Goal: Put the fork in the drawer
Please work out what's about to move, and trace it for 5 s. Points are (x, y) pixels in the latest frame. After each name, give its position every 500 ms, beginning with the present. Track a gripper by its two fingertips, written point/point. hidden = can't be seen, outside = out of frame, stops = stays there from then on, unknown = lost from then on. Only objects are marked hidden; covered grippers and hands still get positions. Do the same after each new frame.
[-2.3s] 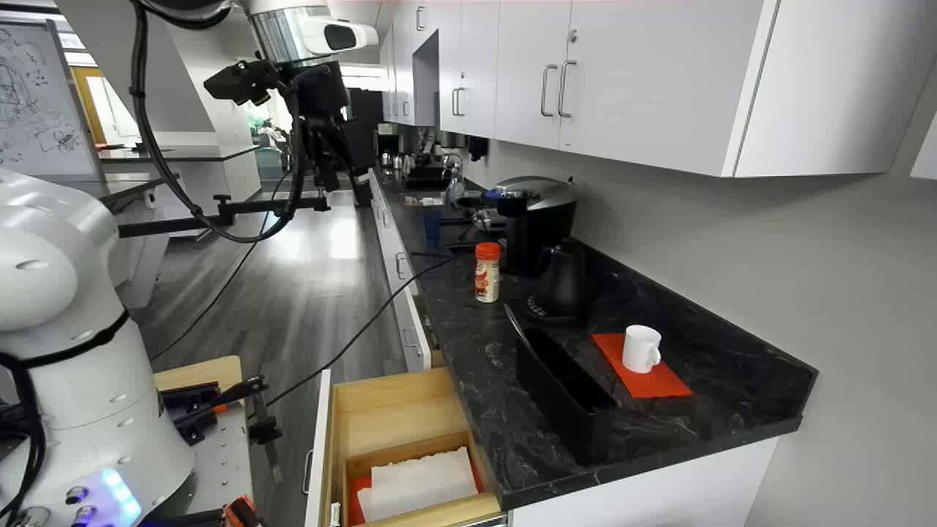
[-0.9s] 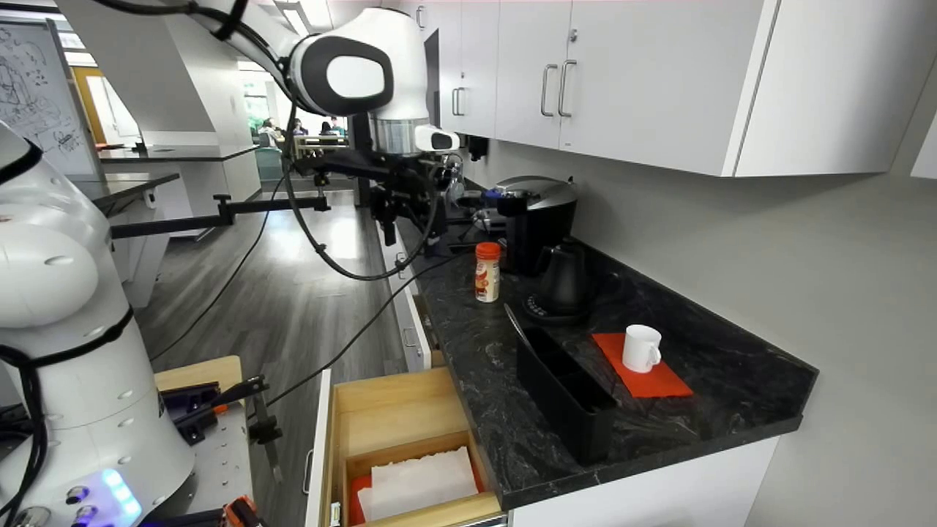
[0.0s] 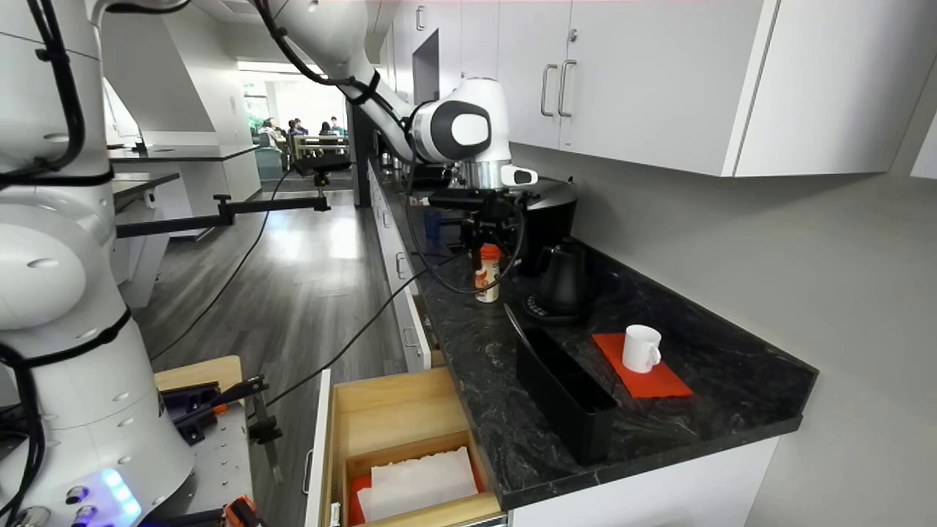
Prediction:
gripper: (513, 277)/(480, 270) (503, 304)/(471, 296) (517, 298)/(484, 295) (530, 296)/(498, 300) (524, 289)/(496, 297) (511, 291)/(486, 302) (521, 296)/(495, 307) (534, 300)/(509, 307) (536, 306)/(511, 311) (543, 306)/(519, 312) (538, 312)/(516, 317)

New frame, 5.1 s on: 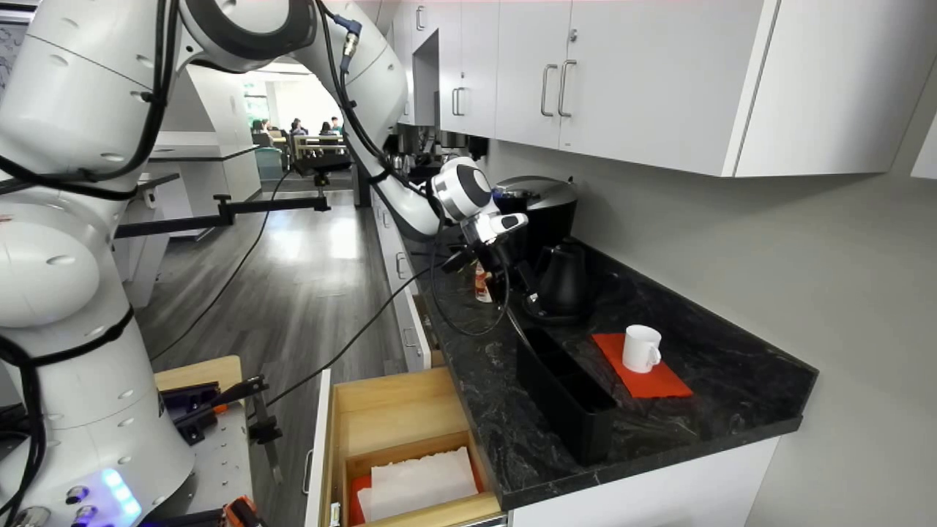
gripper: (537, 312)/(514, 317) (530, 314)/(511, 317) (526, 319)/(518, 320) (523, 318)/(522, 318) (528, 314)/(527, 314) (540, 299)/(532, 303) (521, 296)/(506, 301) (506, 291)/(490, 294) (504, 299)/(489, 300) (511, 309)/(494, 305) (524, 314)/(505, 308)

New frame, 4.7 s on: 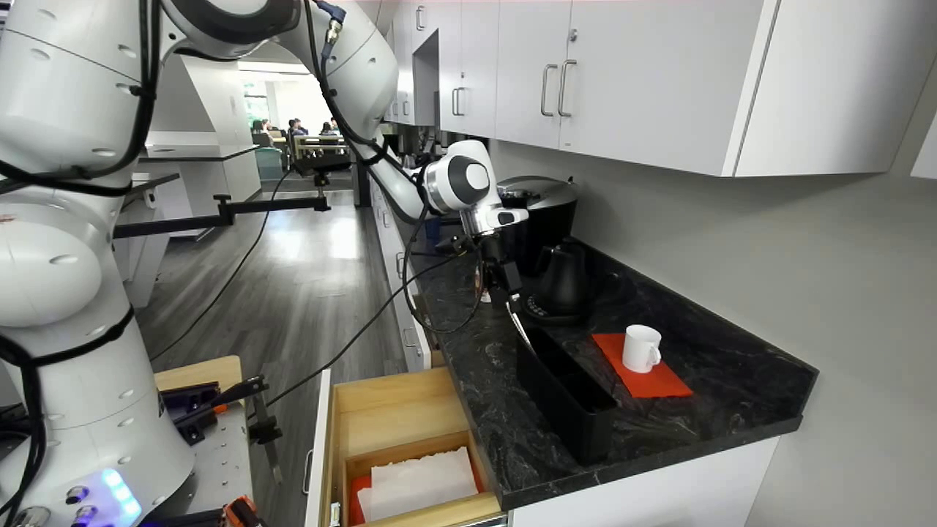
gripper: (516, 311)/(499, 306) (526, 315)/(508, 309) (523, 320)/(513, 317) (521, 316)/(519, 316) (524, 312)/(522, 311) (528, 283)/(526, 282) (520, 268)/(516, 268) (487, 276)/(473, 273) (481, 287)/(453, 283) (506, 286)/(476, 286) (518, 302)/(489, 302)

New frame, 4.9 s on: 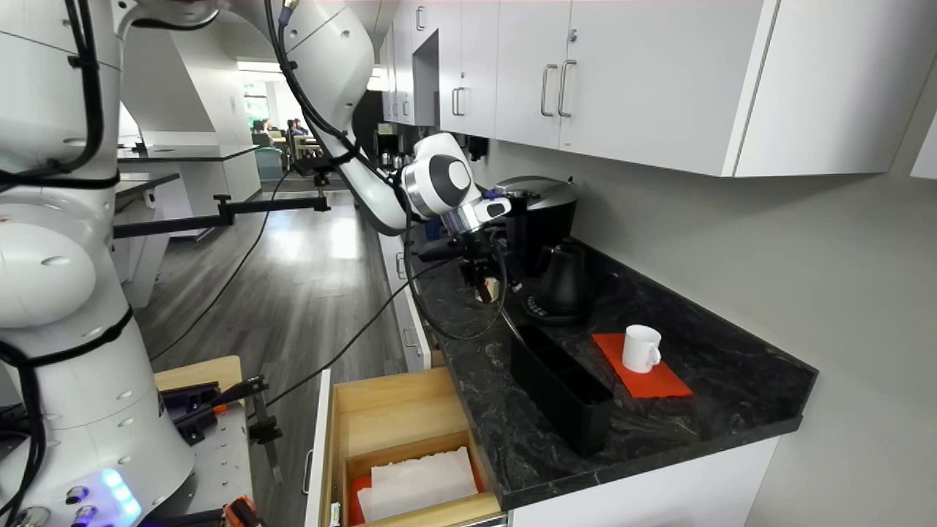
gripper: (519, 300)/(490, 301) (514, 300)/(488, 300) (507, 303)/(495, 303) (509, 310)/(506, 310) (513, 305)/(511, 305) (535, 272)/(533, 272) (543, 258)/(541, 259) (516, 281)/(505, 280) (509, 293)/(490, 287) (506, 302)/(487, 294) (514, 313)/(495, 306)

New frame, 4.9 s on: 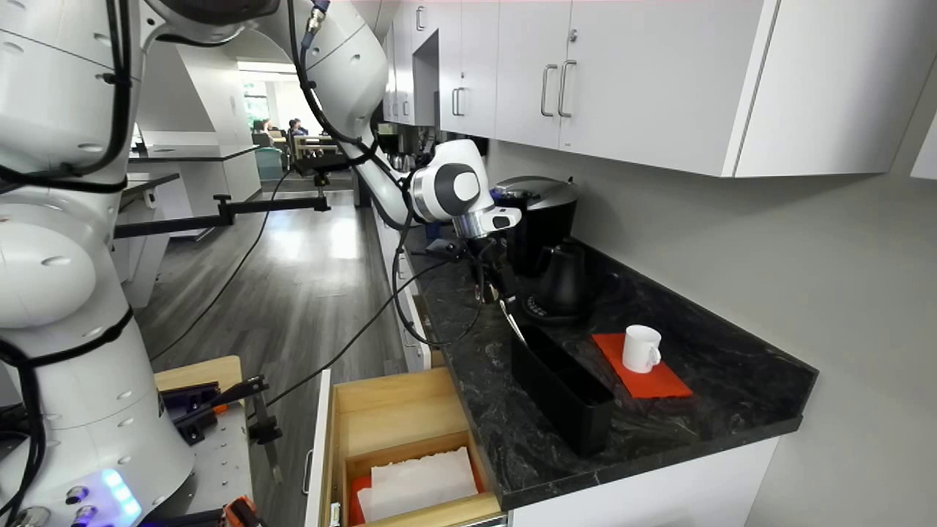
silver fork: (520, 335) (522, 336) (527, 338) (543, 321) (543, 309) (533, 304) (496, 325) (452, 355) (433, 369) (421, 387) (421, 409)
gripper: (512, 311)/(491, 303) (517, 317)/(505, 313) (521, 317)/(518, 317) (544, 289)/(542, 289) (558, 258)/(557, 259) (541, 265)/(540, 265) (515, 291)/(514, 291) (476, 324)/(476, 324) (459, 337)/(460, 335) (441, 355)/(441, 353) (449, 372)/(450, 370)

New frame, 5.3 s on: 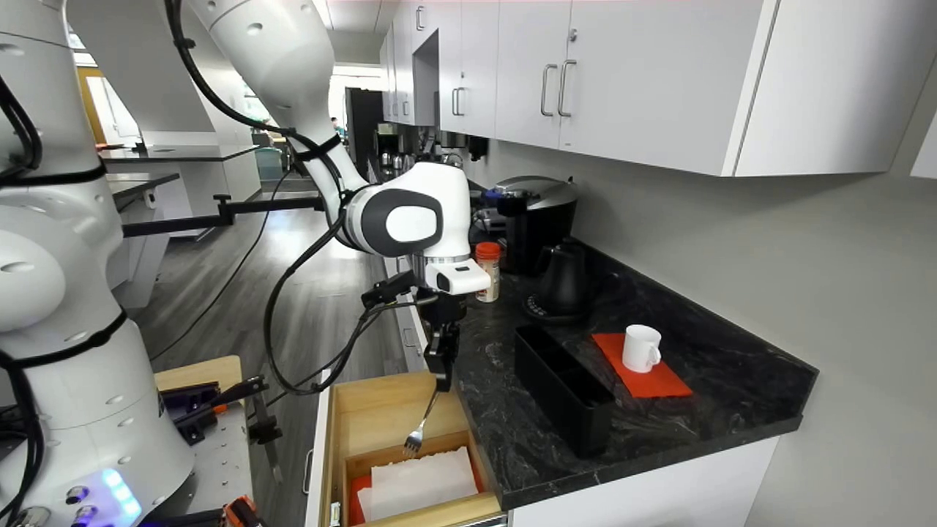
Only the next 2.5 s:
silver fork: (423, 422) (399, 453) (388, 464) (412, 489) (426, 502) (426, 502)
gripper: (445, 389)/(446, 387) (425, 423)/(426, 421) (414, 434)/(415, 431) (405, 438)/(411, 427) (407, 438)/(420, 416) (409, 434)/(424, 410)

